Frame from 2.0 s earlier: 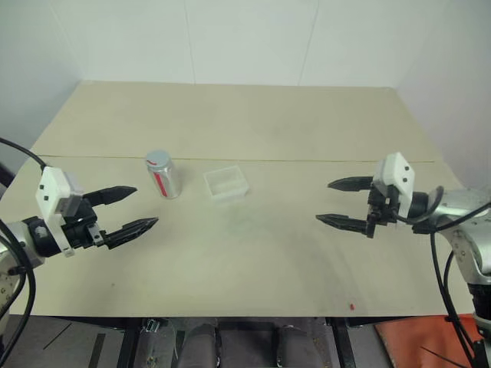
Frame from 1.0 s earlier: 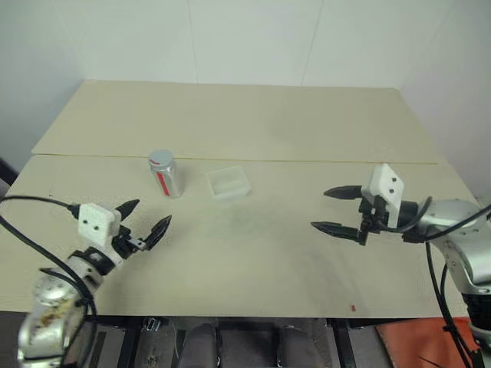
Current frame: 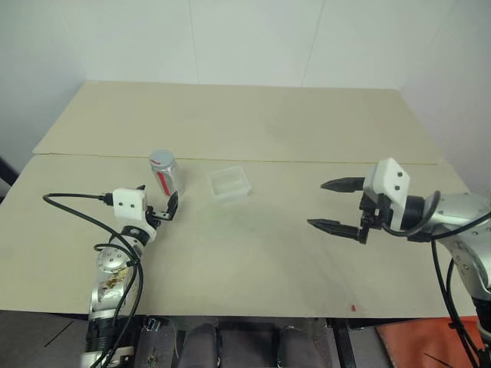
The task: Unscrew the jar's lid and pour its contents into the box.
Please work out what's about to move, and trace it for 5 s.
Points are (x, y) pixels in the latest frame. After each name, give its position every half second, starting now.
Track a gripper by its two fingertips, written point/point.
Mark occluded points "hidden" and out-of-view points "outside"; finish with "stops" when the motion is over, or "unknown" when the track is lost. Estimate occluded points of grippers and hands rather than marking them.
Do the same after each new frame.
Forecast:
silver jar with red stripe: (166, 177) (166, 177) (166, 177) (166, 177) (202, 183) (228, 185) (234, 186) (232, 187) (231, 205) (240, 216) (239, 215)
grey lid with red mark: (160, 159) (160, 159) (160, 159) (160, 159) (197, 164) (226, 162) (232, 162) (231, 164) (232, 183) (239, 194) (239, 193)
left gripper: (145, 185)/(176, 192) (152, 180)/(183, 186) (153, 173)/(183, 179) (157, 173)/(183, 178) (195, 177)/(215, 191) (229, 176)/(241, 198) (234, 176)/(247, 199) (232, 177)/(243, 202) (233, 194)/(241, 224) (241, 203)/(248, 236) (240, 200)/(247, 235)
right gripper: (321, 186)/(307, 220) (318, 184)/(305, 219) (316, 188)/(303, 222) (314, 189)/(301, 223) (276, 164)/(261, 199) (231, 141)/(211, 173) (228, 147)/(210, 176) (222, 152)/(209, 178) (216, 171)/(210, 200) (217, 183)/(219, 218) (214, 183)/(218, 224)

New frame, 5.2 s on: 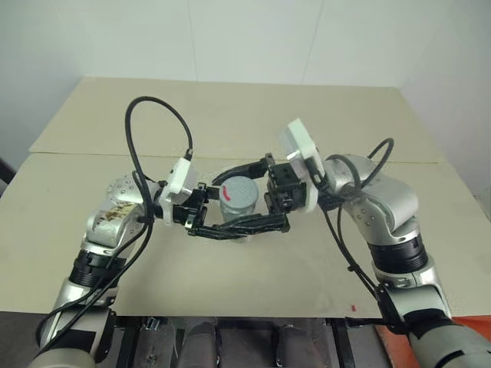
silver jar with red stripe: (239, 214) (232, 193) (233, 176) (236, 180) (241, 192) (244, 202) (241, 203) (235, 179) (236, 159) (239, 153) (239, 153)
grey lid with red mark: (239, 192) (232, 171) (233, 153) (236, 157) (242, 167) (245, 175) (239, 174) (234, 154) (237, 135) (241, 130) (240, 130)
left gripper: (239, 199)/(247, 234) (231, 182)/(244, 210) (230, 167)/(249, 189) (234, 171)/(251, 194) (241, 181)/(253, 212) (244, 189)/(254, 226) (238, 188)/(250, 227) (231, 169)/(247, 198) (230, 153)/(250, 174) (232, 148)/(253, 167) (231, 149)/(252, 167)
right gripper: (213, 182)/(217, 227) (227, 157)/(215, 195) (234, 134)/(209, 162) (236, 136)/(213, 163) (229, 148)/(222, 180) (225, 158)/(231, 198) (228, 157)/(238, 208) (246, 131)/(234, 167) (249, 116)/(221, 144) (247, 114)/(216, 136) (246, 115)/(217, 133)

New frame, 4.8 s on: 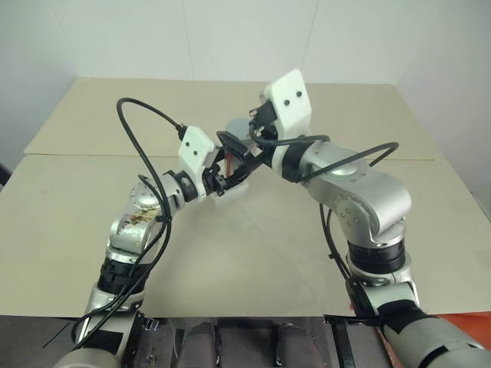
silver jar with red stripe: (239, 153) (238, 154) (245, 183) (252, 199) (245, 188) (232, 164) (226, 144) (230, 144) stops
grey lid with red mark: (241, 130) (239, 131) (246, 155) (255, 173) (244, 160) (231, 137) (226, 121) (232, 121) stops
left gripper: (232, 148)/(252, 166) (230, 149)/(251, 168) (242, 173)/(259, 200) (250, 187)/(261, 222) (242, 176)/(257, 211) (227, 156)/(245, 183) (219, 137)/(242, 155) (223, 137)/(246, 155) stops
right gripper: (249, 113)/(217, 133) (241, 117)/(217, 133) (232, 135)/(224, 166) (233, 152)/(236, 190) (238, 146)/(234, 197) (250, 146)/(238, 182) (275, 106)/(245, 128) (252, 104)/(220, 124) (246, 106)/(214, 124) (247, 107)/(215, 126) (250, 108)/(219, 128)

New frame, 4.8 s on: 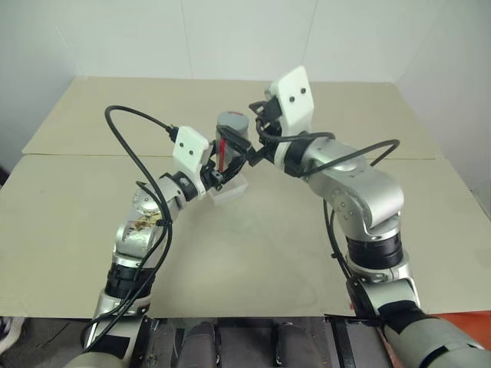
right gripper: (249, 106)/(217, 126) (252, 111)/(221, 132) (249, 108)/(217, 129) (245, 104)/(214, 126) (247, 105)/(216, 126) (250, 107)/(218, 128) (253, 109)/(221, 130) (255, 111)/(224, 133) (255, 111)/(225, 134) (253, 108)/(222, 130) (251, 105)/(220, 127)

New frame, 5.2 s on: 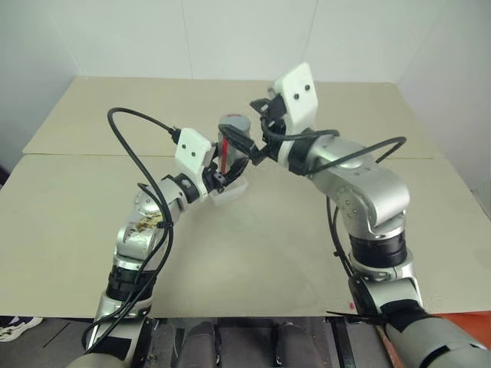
right gripper: (250, 103)/(219, 126) (247, 104)/(215, 124) (254, 108)/(223, 129) (263, 112)/(232, 135) (261, 113)/(232, 138) (245, 110)/(216, 137) (244, 108)/(214, 133) (247, 108)/(217, 132) (252, 111)/(222, 136) (257, 112)/(228, 138) (264, 113)/(235, 138)

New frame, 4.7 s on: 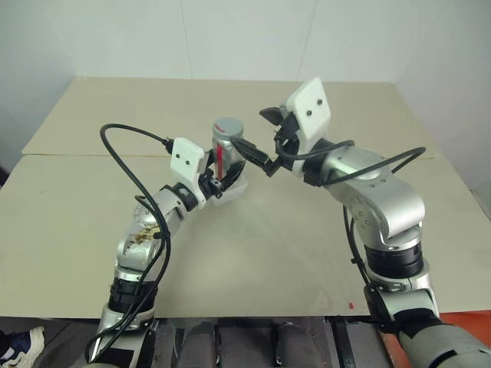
silver jar with red stripe: (229, 152) (229, 152) (229, 152) (231, 155) (234, 157) (233, 163) (232, 172) (231, 181) (198, 163) (178, 150) (178, 146)
grey lid with red mark: (228, 128) (228, 129) (228, 129) (231, 131) (233, 134) (235, 129) (235, 121) (236, 113) (270, 139) (280, 182) (282, 189)
left gripper: (220, 146)/(245, 161) (220, 146)/(246, 161) (221, 147)/(247, 162) (224, 149)/(249, 166) (227, 152)/(250, 169) (227, 158)/(250, 176) (226, 167)/(248, 184) (226, 176)/(246, 193) (194, 159)/(215, 178) (175, 146)/(196, 164) (173, 141)/(194, 159)
right gripper: (259, 113)/(230, 139) (267, 113)/(238, 137) (269, 113)/(240, 136) (257, 117)/(230, 140) (246, 120)/(220, 144) (241, 115)/(217, 139) (239, 107)/(218, 129) (238, 99)/(219, 120) (276, 127)/(256, 141) (289, 171)/(269, 180) (293, 176)/(272, 189)

